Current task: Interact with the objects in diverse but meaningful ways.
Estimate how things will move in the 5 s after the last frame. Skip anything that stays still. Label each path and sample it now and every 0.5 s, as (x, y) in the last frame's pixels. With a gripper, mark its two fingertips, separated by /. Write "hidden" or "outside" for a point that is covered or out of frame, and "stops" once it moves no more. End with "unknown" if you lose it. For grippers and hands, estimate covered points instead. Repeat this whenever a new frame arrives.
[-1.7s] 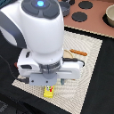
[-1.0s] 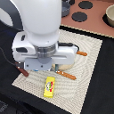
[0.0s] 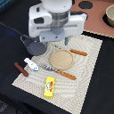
gripper: (48, 43)/(65, 42) (51, 33)/(68, 30) (47, 27)/(63, 24) (45, 26)/(61, 24) (44, 28)/(59, 26) (41, 29)/(56, 27) (39, 29)/(54, 26) (37, 34)/(49, 27) (34, 42)/(43, 31) (32, 46)/(39, 35) (33, 50)/(39, 39)

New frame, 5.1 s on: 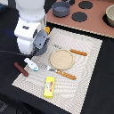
gray two-handled pot: (36, 44) (36, 44) (36, 44) (37, 45) (40, 44) (47, 38) (57, 20) (64, 8) (68, 2) (70, 0) (75, 0)
gripper: (33, 51)/(39, 39) (33, 55)/(39, 43) (32, 57)/(38, 46) (34, 55)/(36, 50) (35, 53)/(35, 53) (42, 50)/(42, 49) (54, 32)/(54, 32) (64, 15)/(64, 15) (70, 6)/(70, 6) (73, 3)/(73, 3) (77, 1)/(77, 1)

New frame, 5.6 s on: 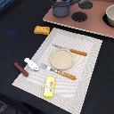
gray two-handled pot: (80, 0) (85, 0) (83, 3) (81, 6) (80, 7) (79, 11) stops
gripper: outside (86, 1)/(86, 1) (83, 9)/(83, 8) (81, 12)/(81, 12) (80, 13)/(80, 13) (78, 16)/(78, 16) (78, 17)/(78, 17) (82, 14)/(84, 9) (84, 9)/(88, 0) (82, 5)/outside (76, 7)/outside

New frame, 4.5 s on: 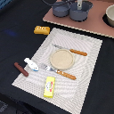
gripper: (82, 5)/outside (76, 7)/outside (68, 13)/(76, 5) (59, 19)/(67, 12) (50, 25)/(59, 19) (44, 28)/(53, 21) (39, 27)/(45, 20) (39, 27)/(44, 19) (42, 25)/(45, 17) (42, 27)/(46, 19) (42, 30)/(46, 22)

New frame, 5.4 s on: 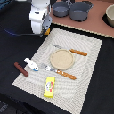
toy bread loaf: (42, 30) (43, 29) (44, 28) (49, 22) (55, 19) (62, 24) (66, 34) (66, 44) (65, 49) (65, 52) (65, 56)
gripper: (42, 33)/(46, 24) (42, 34)/(44, 28) (42, 34)/(44, 28) (49, 22)/(51, 17) (56, 19)/(59, 14) (63, 25)/(66, 19) (67, 35)/(70, 29) (67, 45)/(71, 39) (62, 52)/(67, 46) (63, 55)/(69, 48) (64, 58)/(70, 52)

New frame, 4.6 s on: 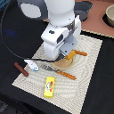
toy bread loaf: (66, 52) (65, 58) (64, 59) stops
gripper: (64, 55)/(69, 49) (64, 59)/(70, 53) (63, 60)/(70, 52) (65, 50)/(76, 40) (55, 45)/(67, 36) (42, 50)/(56, 40) (31, 56)/(46, 46) (26, 57)/(41, 48) (30, 56)/(44, 47) (31, 59)/(44, 50) (26, 63)/(40, 55)

